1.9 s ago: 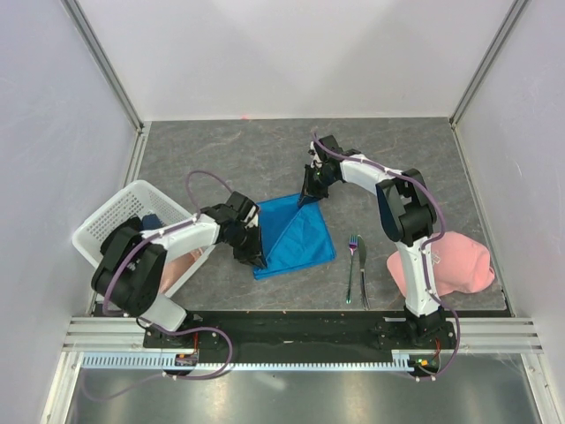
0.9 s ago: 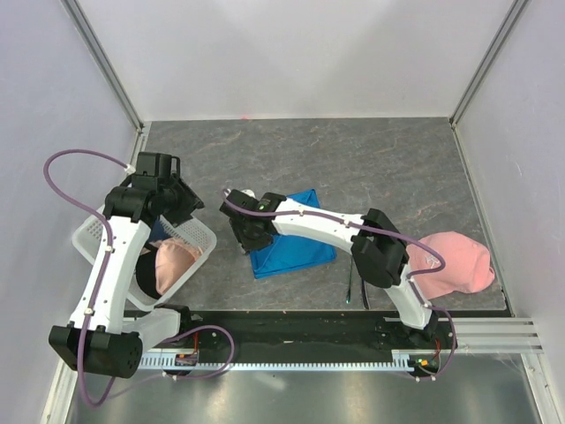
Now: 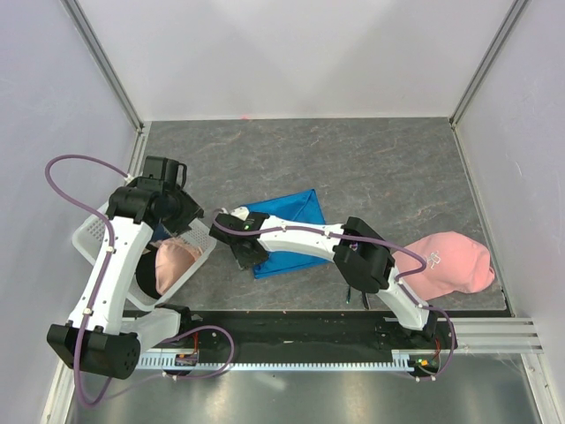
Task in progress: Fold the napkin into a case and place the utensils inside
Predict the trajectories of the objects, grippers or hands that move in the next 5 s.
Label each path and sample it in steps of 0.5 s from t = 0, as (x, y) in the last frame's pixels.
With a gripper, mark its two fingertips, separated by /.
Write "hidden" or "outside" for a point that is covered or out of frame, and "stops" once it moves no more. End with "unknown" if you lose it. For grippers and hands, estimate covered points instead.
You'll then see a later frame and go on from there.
blue cloth napkin: (287, 234) (287, 234) (287, 234) (287, 234) (287, 234) (289, 233) (293, 230) (297, 228) (289, 225) (230, 198) (242, 200)
robot's left gripper: (190, 226)/(201, 215) (190, 228)/(201, 217) (190, 228)/(201, 218) (190, 228)/(201, 218) (190, 231)/(201, 220) (205, 229)/(219, 217) (239, 231)/(256, 220) (246, 231)/(262, 223) (254, 212)/(254, 212) (212, 153)/(212, 153) (275, 177)/(275, 177)
robot's right gripper: (248, 267)/(258, 262) (250, 265)/(261, 261) (245, 260)/(255, 256) (248, 260)/(259, 256) (253, 268)/(262, 263) (261, 266)/(261, 266) (277, 253)/(277, 253) (277, 253)/(277, 253) (272, 249)/(272, 249) (215, 209)/(215, 209) (277, 216)/(277, 216)

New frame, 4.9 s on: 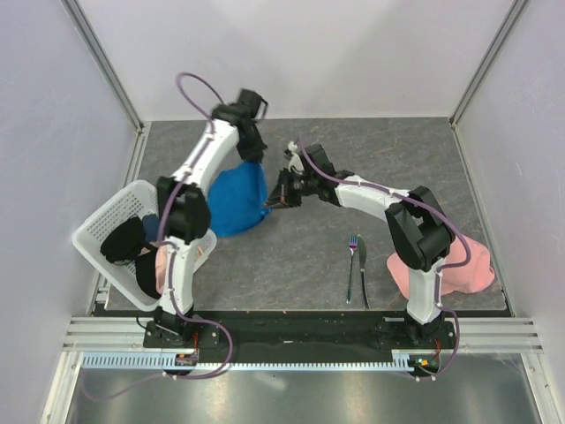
blue cloth napkin: (237, 200) (259, 200) (272, 199) (273, 198) (274, 198) (278, 199) (286, 199) (293, 199) stops
robot's left gripper: (259, 161)/(259, 161) (297, 177)/(298, 176) (282, 153)/(307, 147) (258, 193)/(271, 191) (235, 203)/(255, 197) (227, 206)/(248, 197) (233, 213)/(246, 206) (230, 204)/(242, 196) (209, 204)/(222, 192) (204, 211)/(215, 198) (203, 213)/(214, 200)
robot's right gripper: (263, 208)/(263, 208) (295, 219)/(295, 219) (316, 213)/(324, 215) (309, 216)/(323, 217) (307, 214)/(321, 215) (319, 217)/(319, 217) (331, 215)/(331, 215) (321, 195)/(339, 191) (269, 228)/(279, 223) (262, 237)/(274, 231) (267, 236)/(268, 236)

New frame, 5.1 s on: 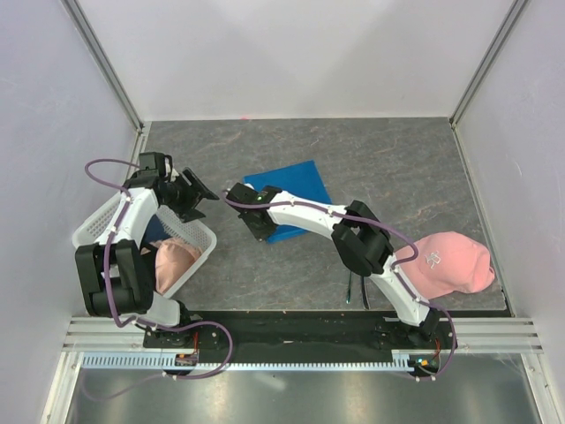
blue cloth napkin: (290, 201) (294, 197) (294, 199) (296, 199) (298, 199) (294, 206) (283, 221) (281, 223) (280, 223) (279, 224) (276, 226)
robot's left gripper: (204, 214)/(217, 198) (226, 211)/(241, 194) (238, 204)/(254, 189) (245, 199)/(258, 186) (249, 197)/(258, 187) (252, 195)/(252, 195) (245, 203)/(245, 203) (239, 203)/(239, 203) (239, 205)/(239, 205) (237, 208)/(237, 208) (233, 213)/(233, 213)
robot's right gripper: (267, 236)/(267, 236) (276, 226)/(276, 226) (278, 213)/(278, 213) (283, 213)/(283, 213) (286, 205)/(286, 205) (293, 228)/(293, 228) (295, 247)/(295, 247) (272, 258)/(284, 256) (252, 263)/(264, 255) (253, 266)/(266, 256) (256, 264)/(256, 264)

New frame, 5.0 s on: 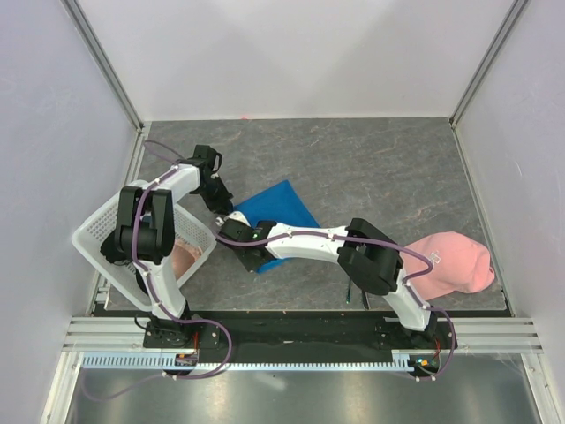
blue cloth napkin: (276, 226) (271, 229) (276, 237) (283, 237) (289, 239) (292, 239) (291, 239) (291, 246) (293, 249) (295, 250) (298, 251)
robot's left gripper: (233, 213)/(233, 213) (225, 212)/(225, 212) (238, 210)/(238, 210) (245, 207)/(245, 207) (250, 211)/(250, 211) (248, 216)/(248, 216) (246, 216)/(246, 216) (247, 216)/(248, 215) (246, 204)/(264, 196) (236, 221)/(238, 220) (254, 219)/(254, 219)
robot's right gripper: (255, 263)/(255, 263) (252, 266)/(252, 266) (268, 261)/(268, 261) (276, 262)/(286, 262) (260, 245)/(276, 237) (246, 268)/(264, 253) (265, 251)/(265, 251) (265, 254)/(265, 254) (270, 259)/(270, 259) stops

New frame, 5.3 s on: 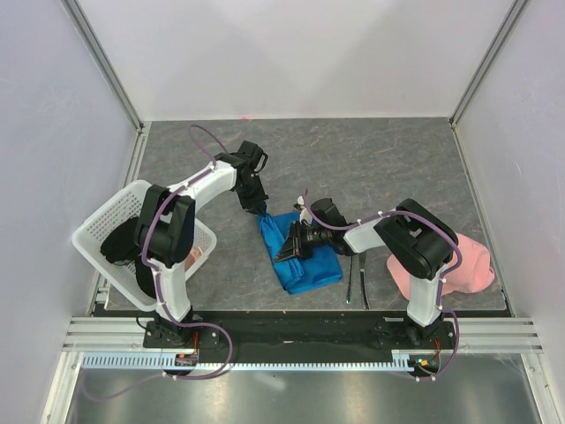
robot's left gripper: (265, 214)/(265, 214) (275, 220)/(275, 220) (269, 211)/(280, 207) (249, 255)/(261, 251) (260, 260)/(262, 259) (265, 258)/(265, 258) (264, 262)/(264, 262) (264, 262)/(264, 262) (248, 261)/(265, 253) (246, 266)/(262, 259) (252, 217)/(265, 211)
robot's right gripper: (276, 260)/(277, 261) (276, 244)/(286, 245) (277, 243)/(285, 244) (279, 243)/(282, 244) (277, 243)/(283, 245) (279, 234)/(288, 237) (293, 244)/(296, 245) (282, 257)/(283, 257) (290, 250)/(291, 251) (296, 252)/(296, 252) (304, 231)/(305, 231)

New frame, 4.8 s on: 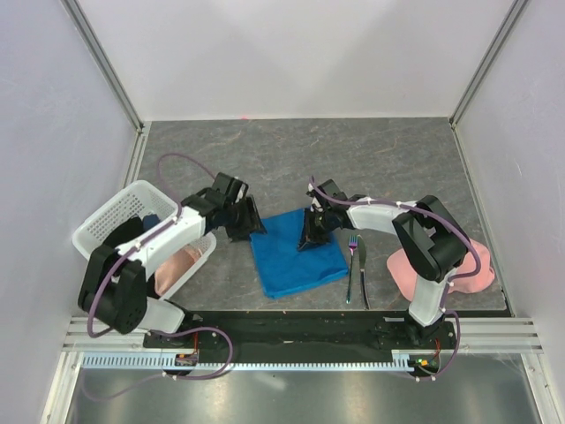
blue cloth napkin: (298, 252) (302, 239) (304, 233) (301, 236) (302, 236) (302, 239) (300, 241) (295, 240) (296, 241) (303, 243) (305, 244)
robot's left gripper: (251, 238)/(265, 232) (235, 207)/(247, 198) (227, 218)/(239, 208) (224, 230)/(239, 218) (246, 253)/(261, 242) (260, 253)/(275, 239) (270, 234)/(270, 234) (270, 227)/(270, 227) (275, 232)/(275, 232) (284, 239)/(284, 239) (284, 243)/(284, 243)
robot's right gripper: (300, 248)/(300, 248) (284, 240)/(297, 235) (273, 264)/(287, 255) (274, 264)/(276, 262) (279, 259)/(279, 259) (276, 254)/(276, 254) (272, 253)/(272, 253) (289, 229)/(296, 232) (288, 228)/(288, 228) (292, 218)/(292, 218) (287, 210)/(288, 211)

